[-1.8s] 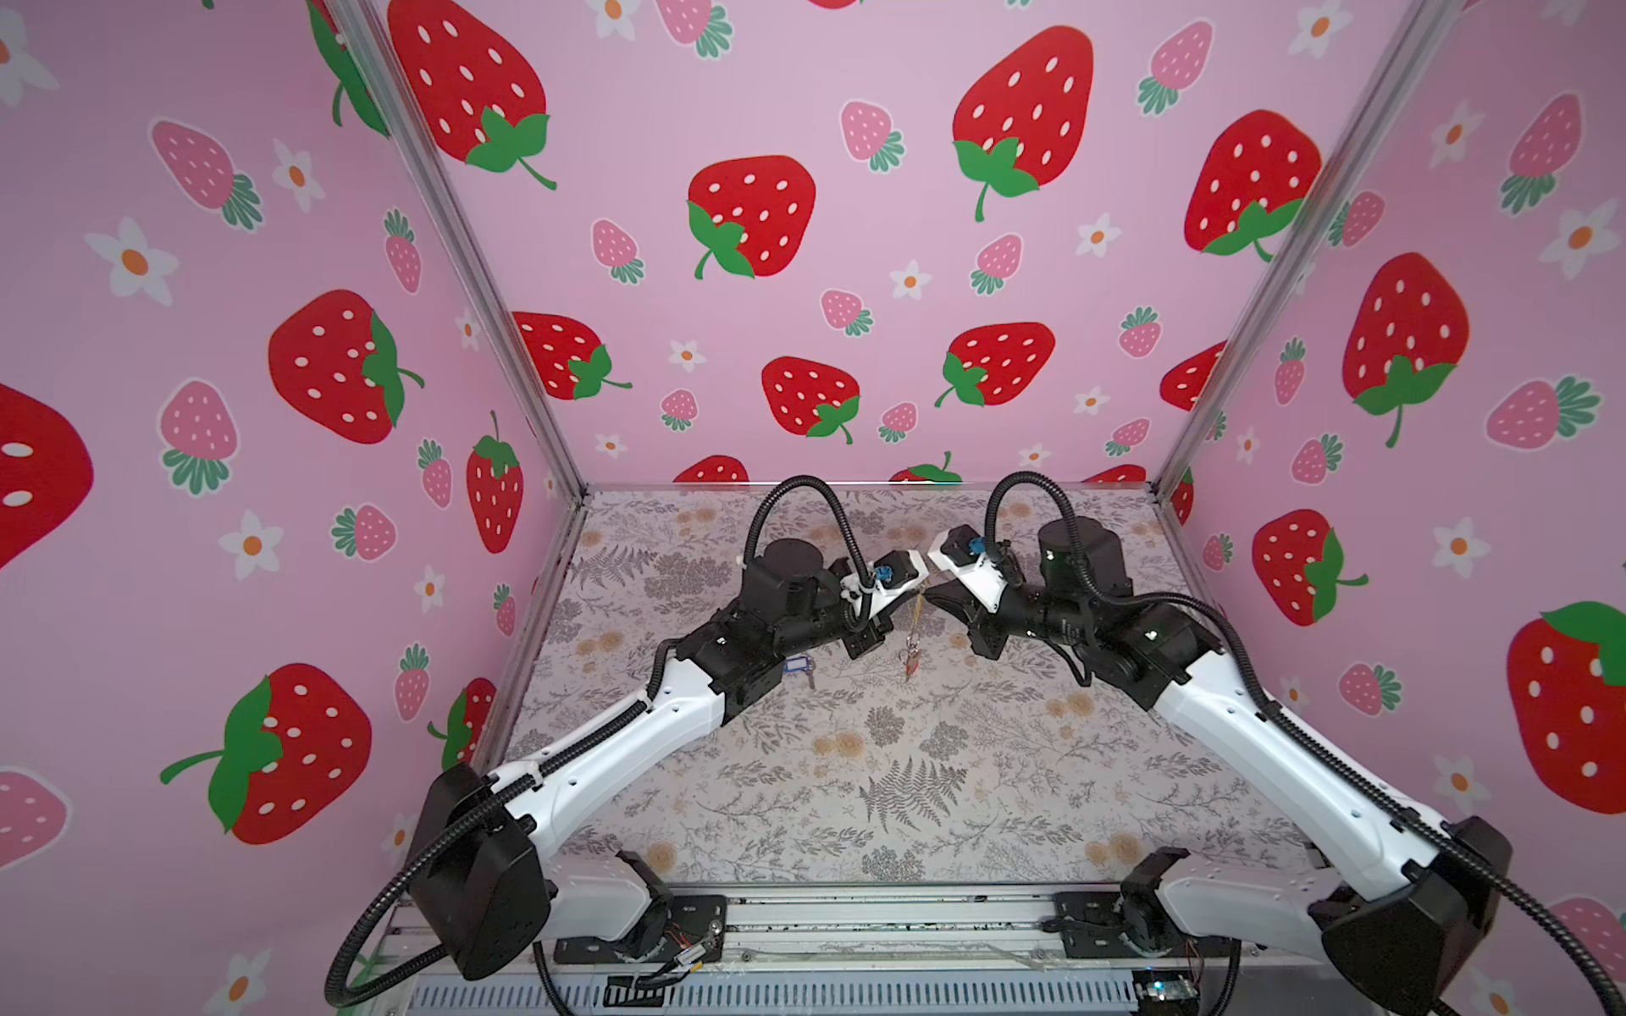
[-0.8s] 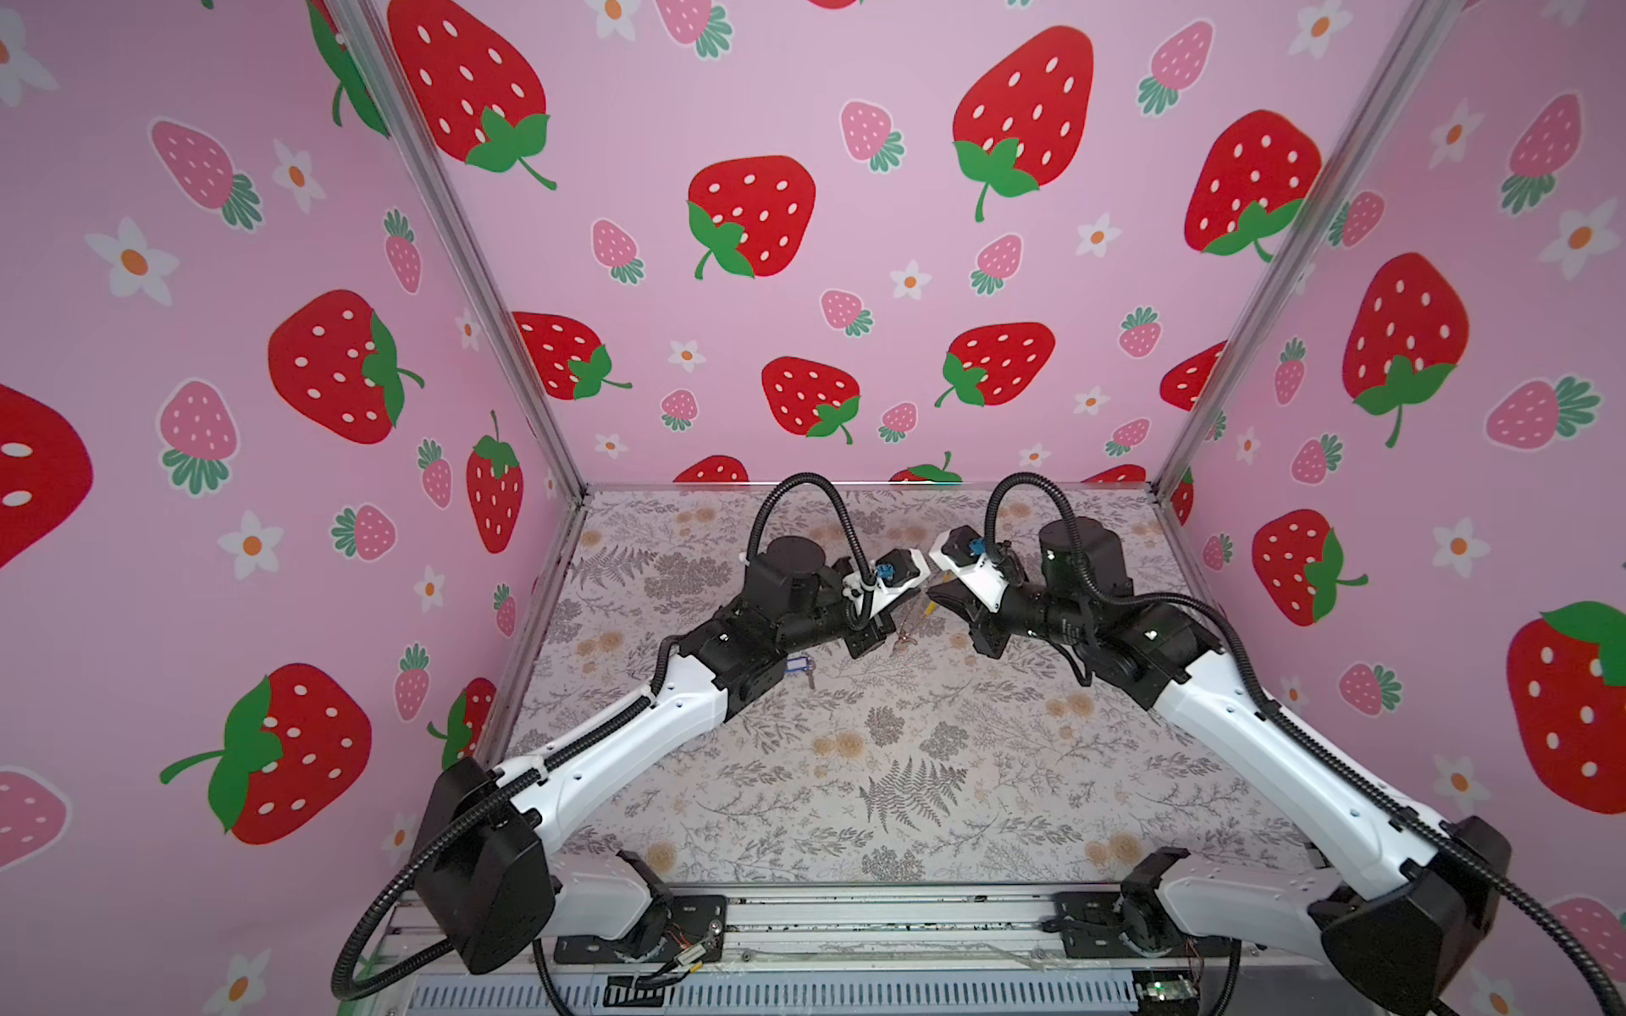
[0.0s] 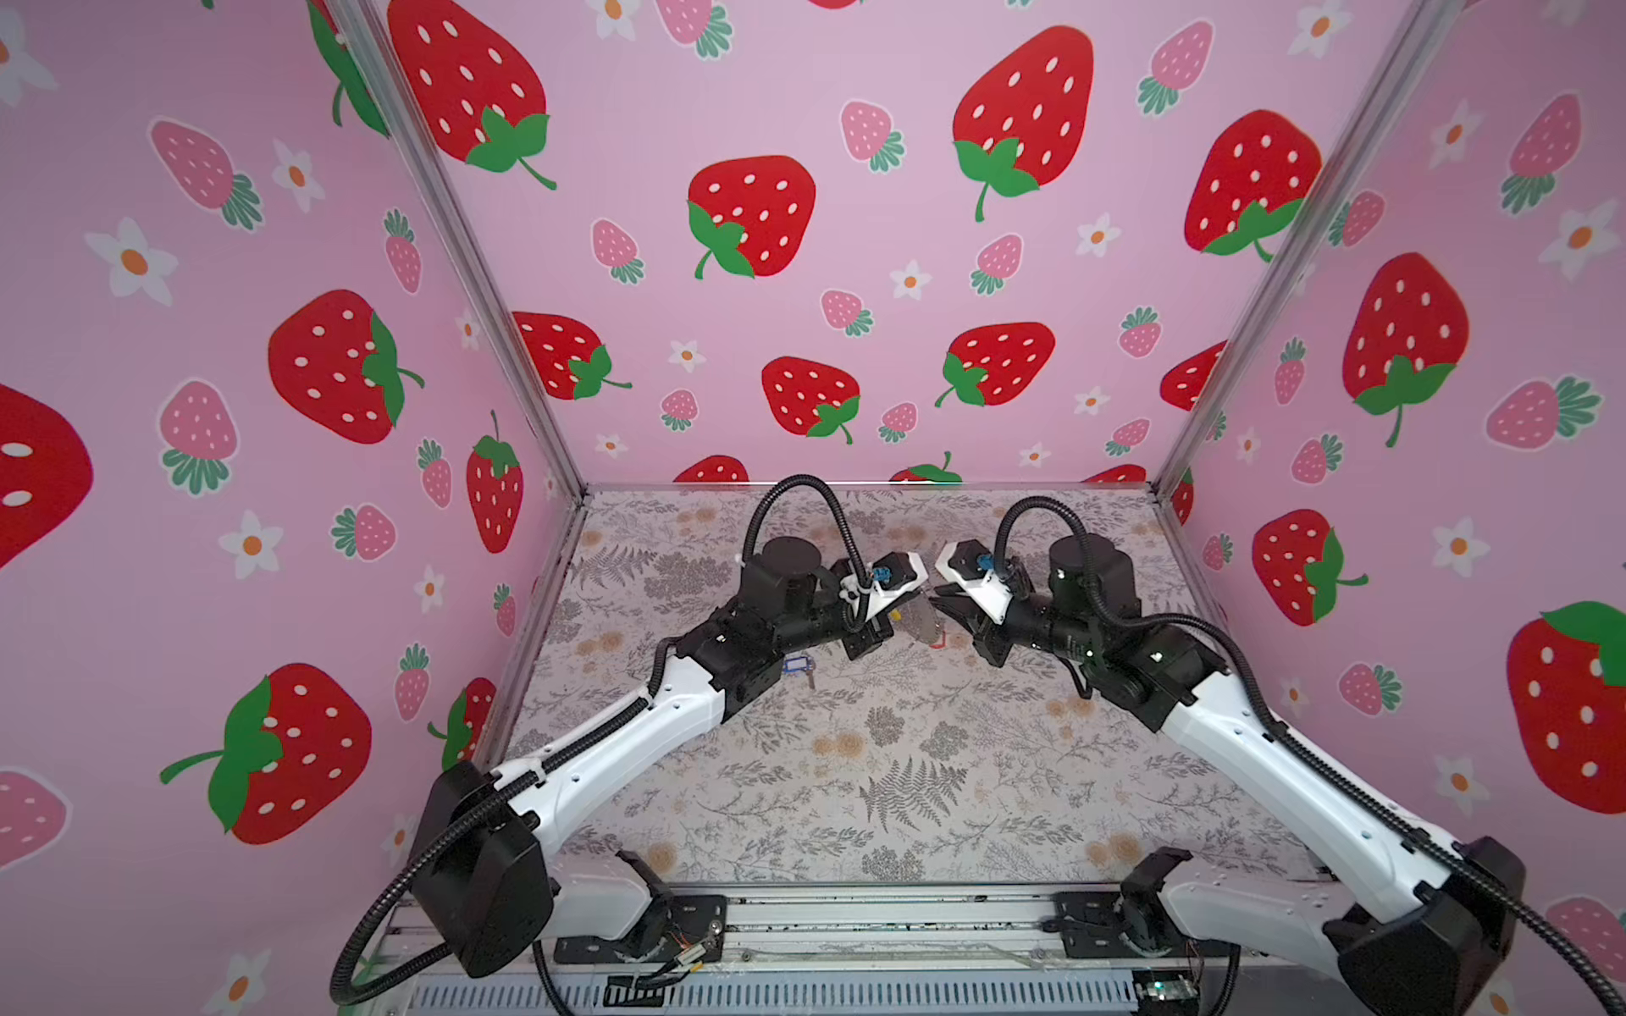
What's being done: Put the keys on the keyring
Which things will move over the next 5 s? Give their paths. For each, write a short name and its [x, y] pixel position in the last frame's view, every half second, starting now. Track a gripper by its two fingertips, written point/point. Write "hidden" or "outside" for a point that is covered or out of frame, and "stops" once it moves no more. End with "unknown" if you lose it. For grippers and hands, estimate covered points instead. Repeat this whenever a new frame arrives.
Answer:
key with red tag: [938, 643] [915, 663] [912, 678] [929, 680] [917, 672] [912, 668] [921, 666] [933, 659] stops

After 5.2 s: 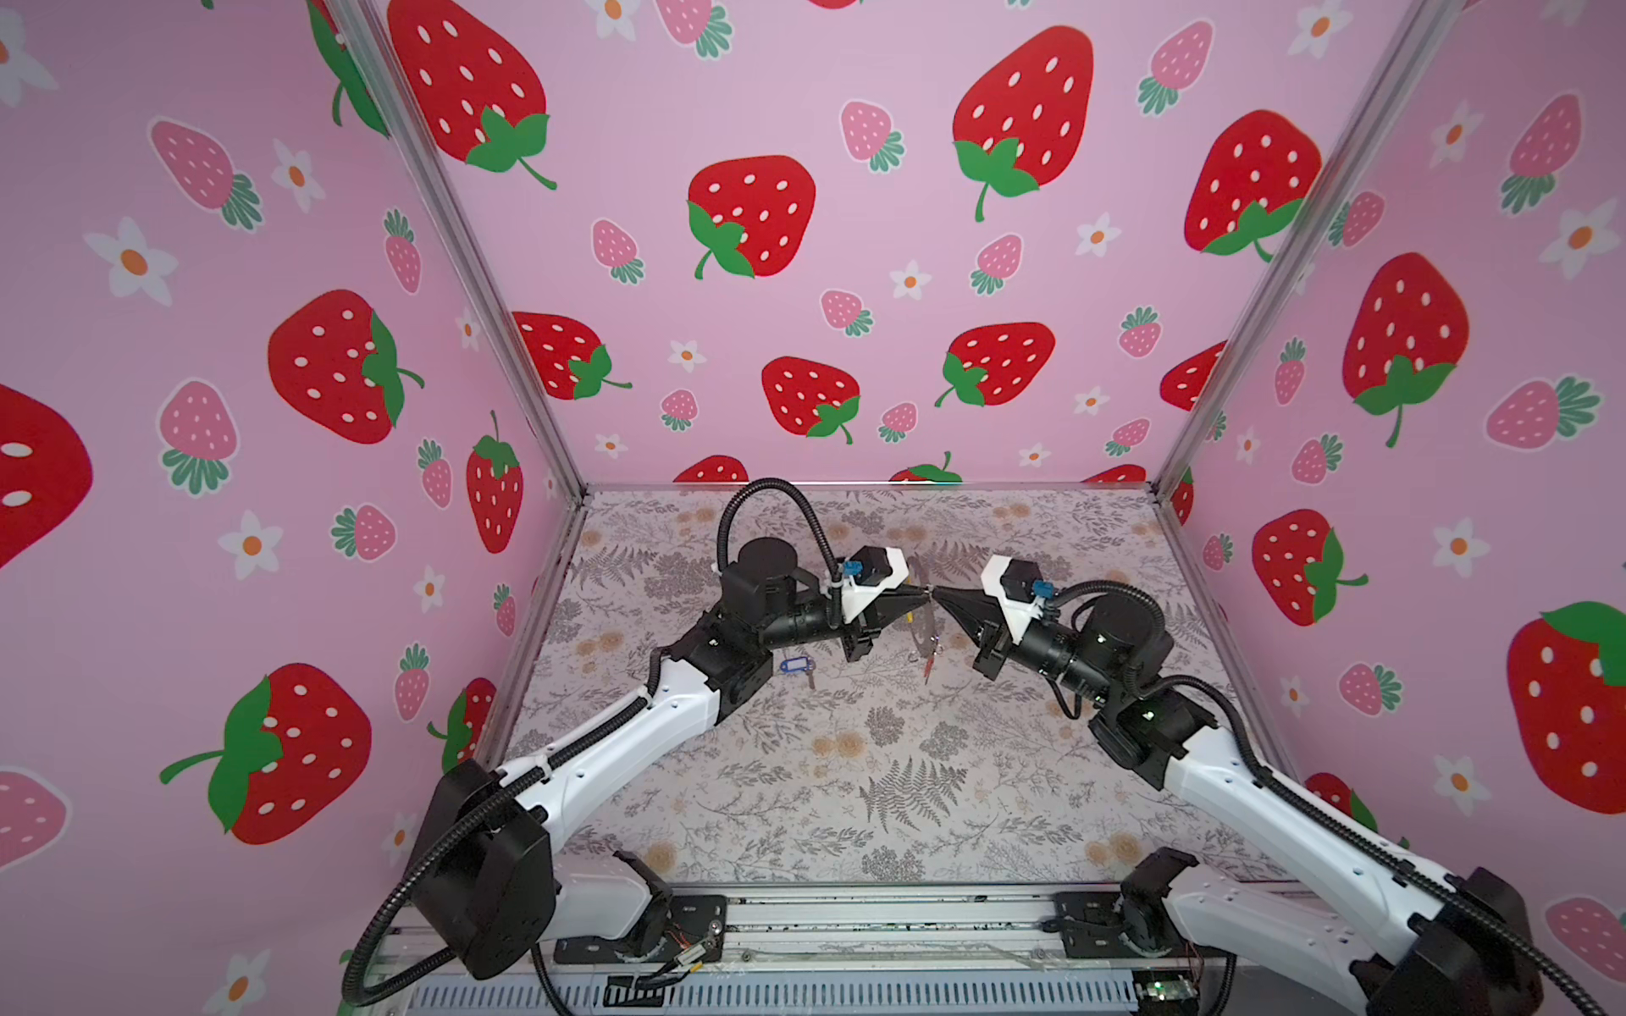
key with yellow tag: [915, 615] [927, 616] [954, 609] [950, 622] [929, 617] [927, 612] [933, 617] [935, 617] [937, 617] [928, 619] [914, 650]
robot's left gripper: [924, 593]/[926, 599] [920, 587]/[924, 599] [906, 601]/[911, 618] [904, 610]/[909, 626] [911, 602]/[917, 621] [919, 599]/[925, 618] [921, 602]/[926, 621] [919, 599]/[926, 620] [909, 600]/[919, 626] [909, 617]/[916, 641] [916, 616]/[922, 640]
robot's right gripper: [933, 593]/[933, 593] [933, 619]/[933, 619] [941, 616]/[941, 616] [944, 616]/[944, 616] [946, 619]/[946, 619] stops

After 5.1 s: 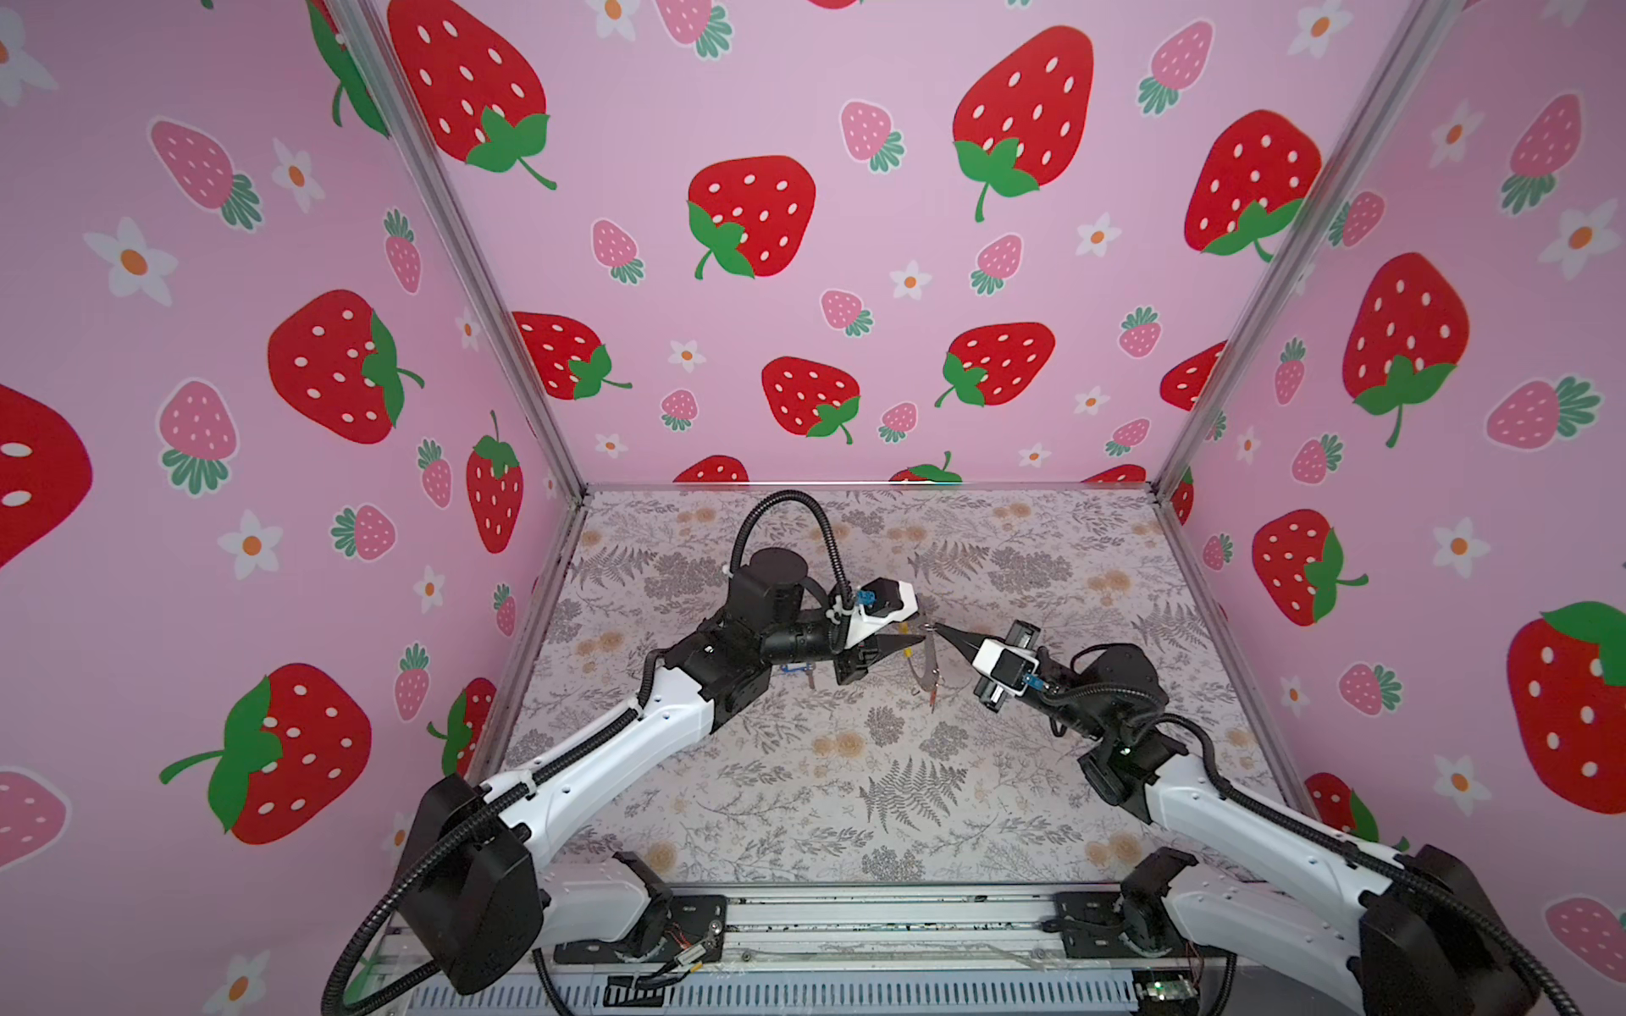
key with yellow tag: [910, 660] [912, 654] [927, 613] [927, 617] [925, 621] [917, 636] [907, 660] [907, 663] [940, 615] [956, 627] [955, 631]
robot's left gripper: [917, 617]/[922, 637] [922, 622]/[924, 634] [922, 624]/[922, 626] [922, 629]/[922, 630] [922, 628]/[922, 629] [922, 634]/[922, 635] [922, 635]/[922, 636] [921, 624]/[923, 641] [904, 602]/[912, 632] [829, 580]/[847, 596] [795, 639]/[813, 637]

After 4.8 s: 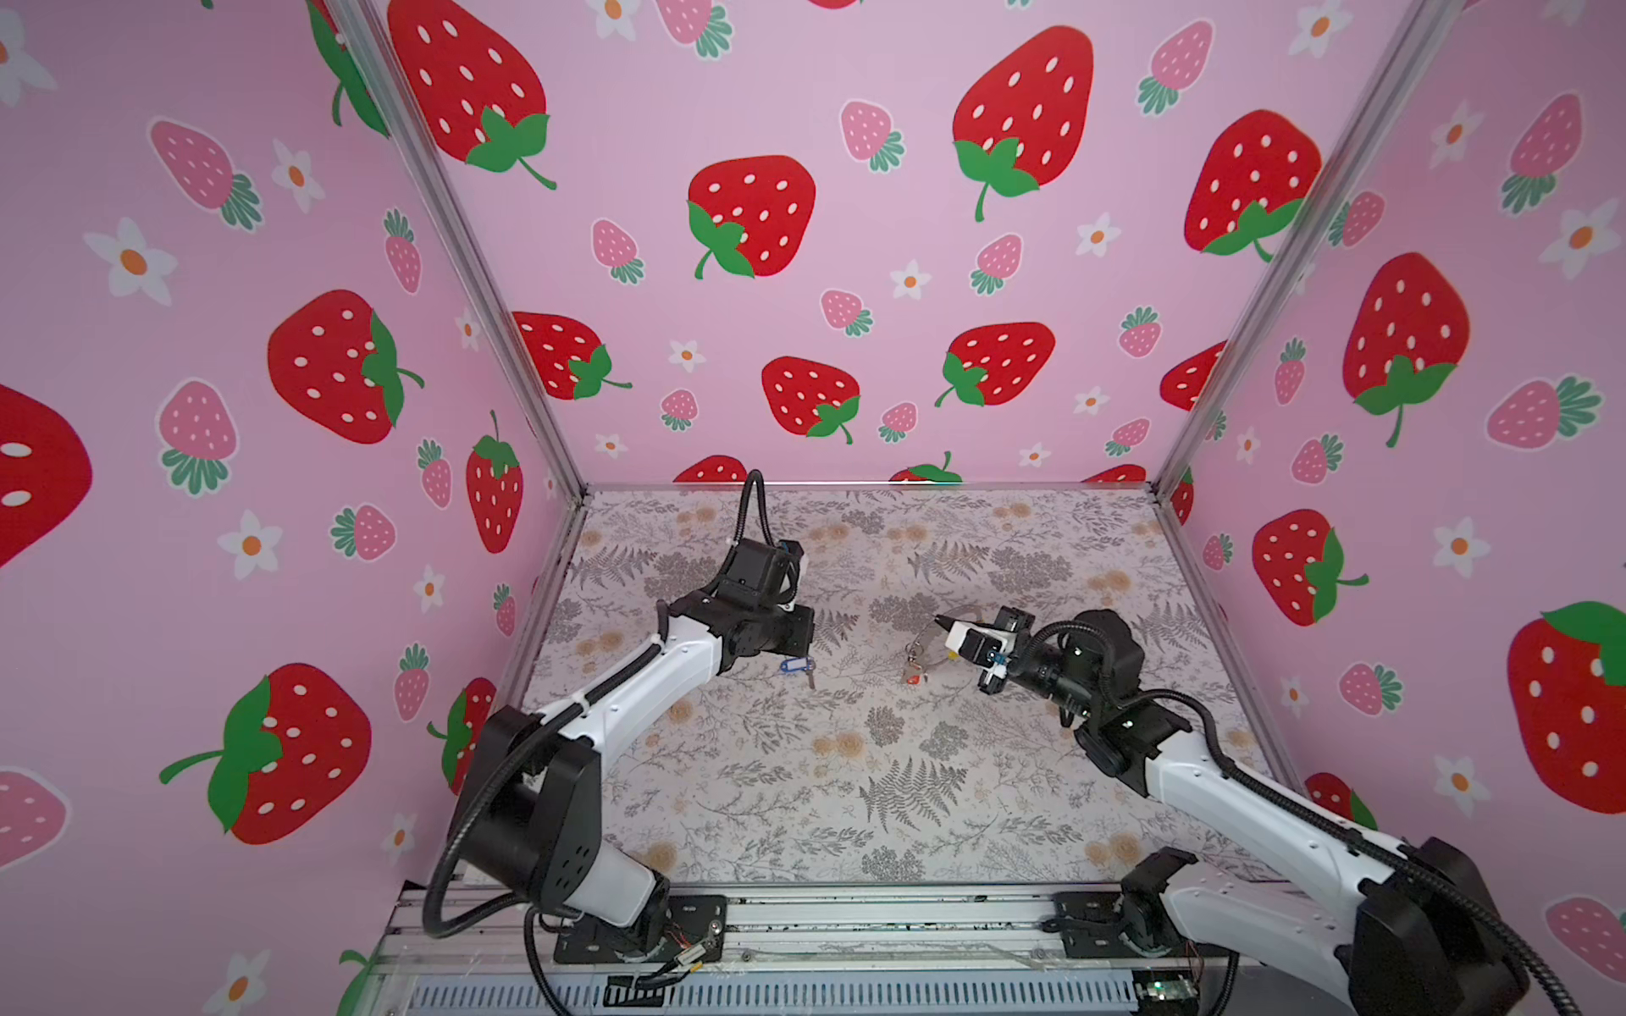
key with red tag: [912, 678] [925, 693] [934, 706] [942, 710] [941, 707] [933, 705] [924, 707] stops
robot's left gripper: [794, 627]/[812, 630] [806, 647]/[826, 639] [796, 658]/[813, 648] stops

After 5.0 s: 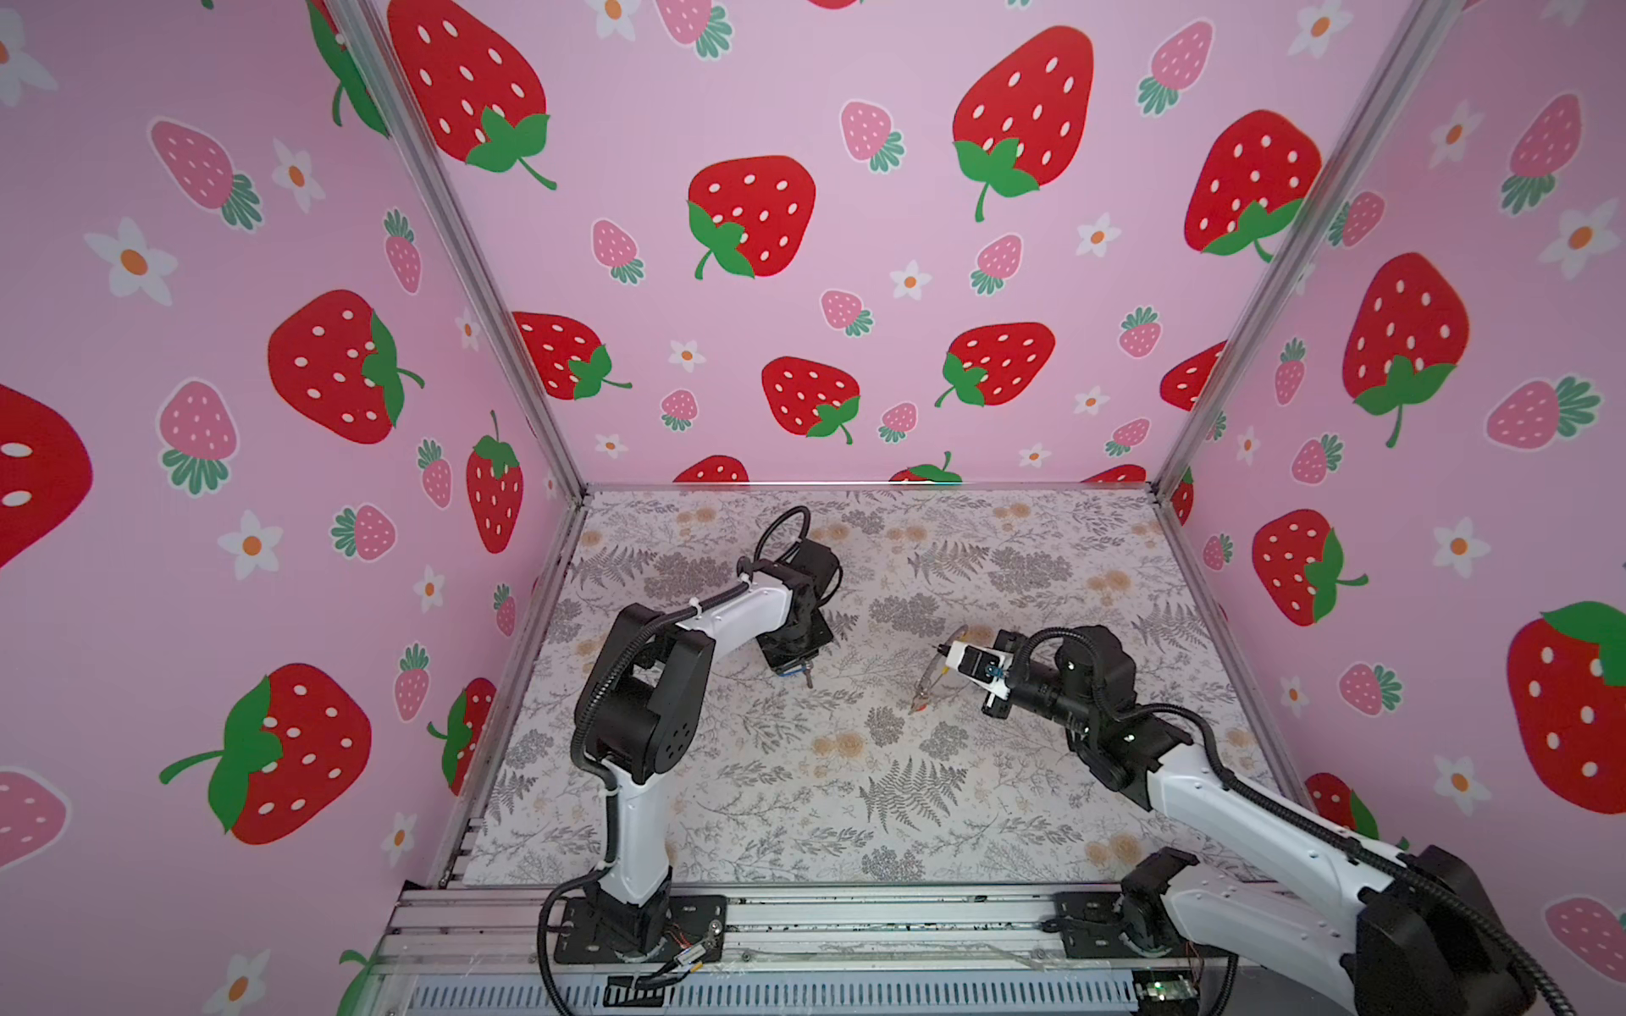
large metal keyring: [938, 663] [935, 663] [927, 648] [920, 632] [925, 627] [920, 622] [923, 621] [925, 622] [925, 620] [923, 619] [914, 642]
key with yellow tag: [958, 638] [950, 640] [937, 631] [925, 622] [917, 617] [920, 612] [929, 623] [933, 627] [928, 604] [919, 596] [925, 633]
key with red tag: [917, 704] [920, 704] [915, 690] [910, 676] [922, 681] [912, 681] [910, 676] [912, 676] [920, 669] [926, 669] [913, 689]
key with blue tag: [795, 668] [795, 668] [840, 639] [884, 610] [905, 627] [915, 625] [916, 625] [917, 624] [919, 624] [922, 629] [914, 666]
robot's left gripper: [800, 659]/[801, 658] [808, 648]/[808, 648] [853, 598]/[853, 598] [882, 592]/[882, 592] [904, 617]/[905, 617] [911, 612]/[911, 612] [913, 604]/[913, 604] [913, 605]/[914, 605] [912, 601]/[912, 601] [915, 603]/[915, 603] [893, 585]/[900, 605]
robot's right gripper: [940, 649]/[940, 649] [940, 649]/[940, 649] [930, 620]/[930, 620] [926, 612]/[926, 612] stops

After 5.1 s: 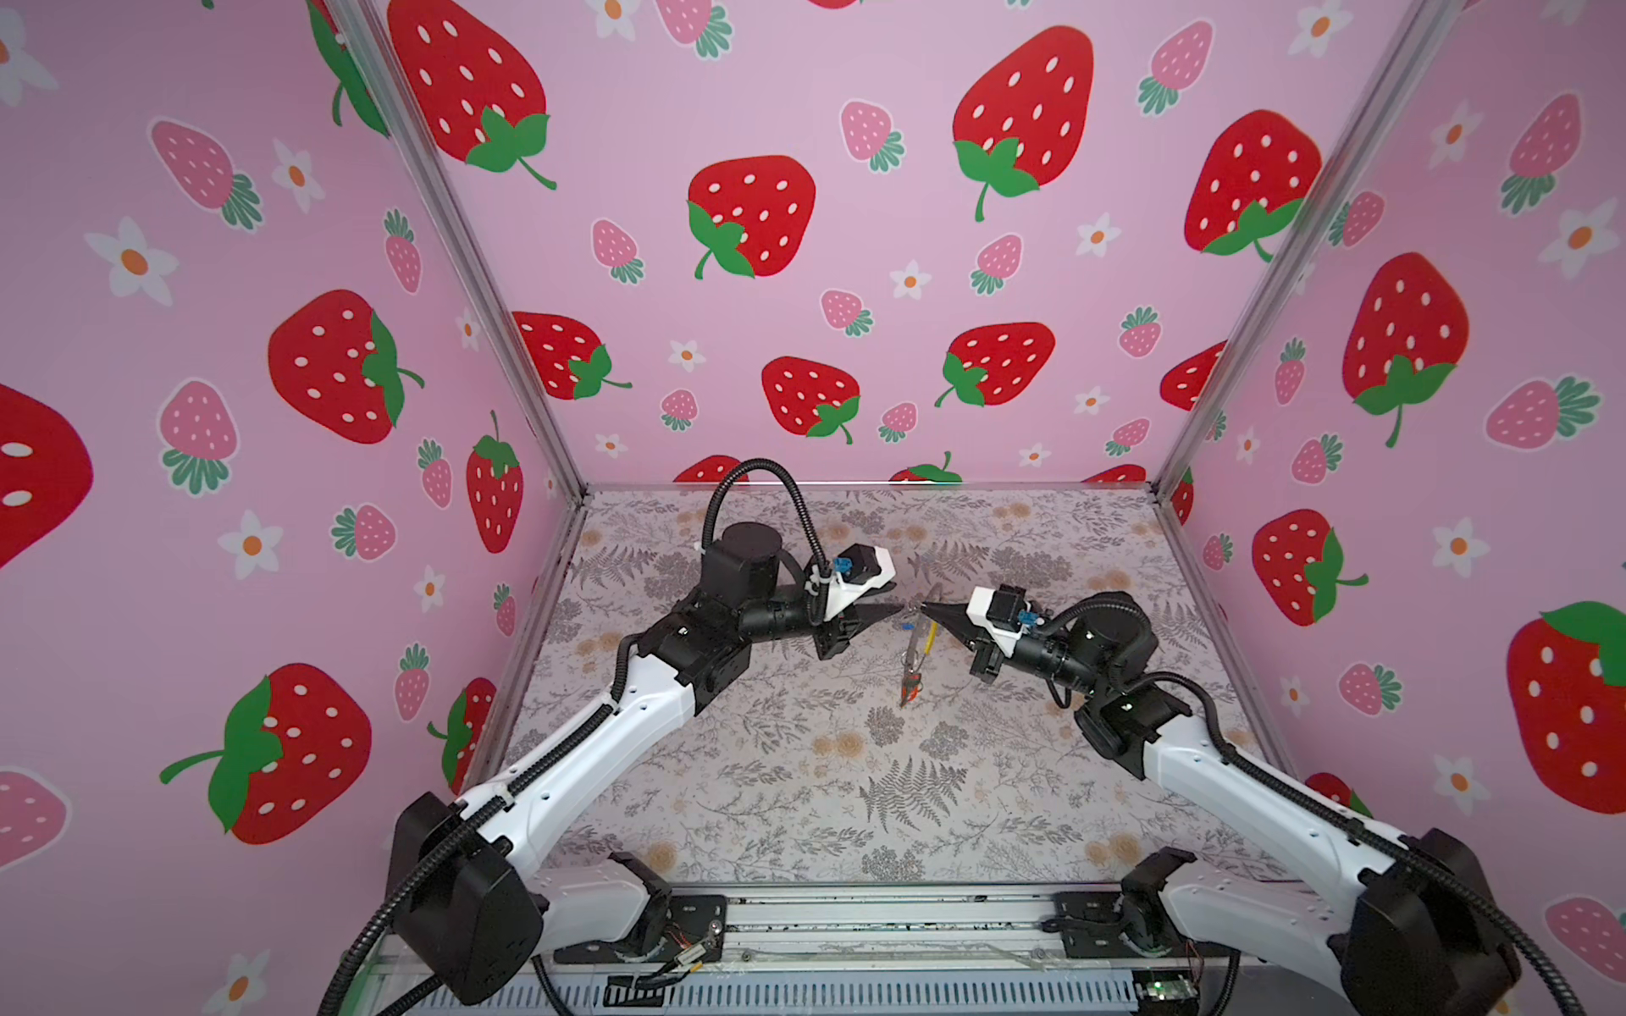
key with yellow tag: [927, 643] [901, 633] [900, 634] [906, 631] [901, 622] [901, 624] [908, 625] [916, 625] [924, 627] stops
key with red tag: [910, 693] [912, 686] [913, 676] [919, 680] [905, 671] [900, 672] [904, 675] [915, 674] [913, 671] [908, 669] [894, 655]
key with blue tag: [912, 676] [912, 664] [912, 657] [912, 656] [904, 649] [900, 654] [905, 657] [915, 656] [913, 653] [908, 651] [897, 640]
robot's left gripper: [894, 588]/[901, 607] [910, 597]/[912, 611] [917, 607]/[919, 615] [920, 609]/[920, 610] [919, 597]/[919, 598] [920, 610]/[920, 610] [921, 608]/[921, 609] [919, 603]/[919, 604] [922, 602]/[922, 602] [887, 576]/[895, 598] [912, 582]/[915, 594]

